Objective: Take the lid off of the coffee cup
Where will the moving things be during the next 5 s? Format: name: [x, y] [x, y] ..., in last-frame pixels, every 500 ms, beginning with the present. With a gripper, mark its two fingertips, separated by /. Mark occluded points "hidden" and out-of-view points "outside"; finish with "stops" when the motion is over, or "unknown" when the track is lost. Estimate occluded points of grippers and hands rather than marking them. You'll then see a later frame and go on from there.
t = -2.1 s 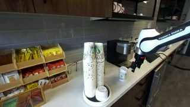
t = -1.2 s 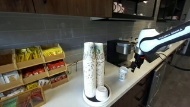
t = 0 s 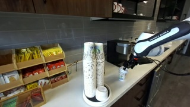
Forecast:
gripper: [131, 69]/[124, 70] [130, 68]/[123, 69] [130, 68]/[123, 69] [130, 69]/[123, 69] [129, 69]/[122, 69] [128, 69]/[121, 70] [128, 69]/[121, 70] stops

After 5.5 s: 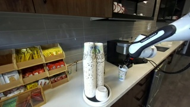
white plastic coffee cup lid: [123, 68] [123, 69] [123, 71] [122, 74] [121, 78] [118, 81] [116, 84] [115, 85] [113, 86] [110, 87] [107, 88]
gripper: [127, 67]/[121, 68] [126, 67]/[121, 69] [125, 69]/[120, 71] [124, 71]/[120, 74] [122, 74]/[120, 79] [120, 77]/[118, 83] [117, 79]/[116, 86] [116, 81]/[115, 88] [114, 81]/[113, 89] [111, 82]/[110, 90] [108, 83]/[106, 90]

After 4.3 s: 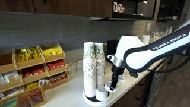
white plastic coffee cup lid: [111, 87] [108, 88] [105, 88] [104, 88] stops
gripper: [112, 82]/[111, 89] [109, 83]/[108, 90] [107, 83]/[105, 90] [106, 84]/[104, 90] [104, 83]/[102, 89] [104, 83]/[101, 90] [104, 83]/[102, 89] [104, 83]/[102, 90] [105, 84]/[102, 91] stops

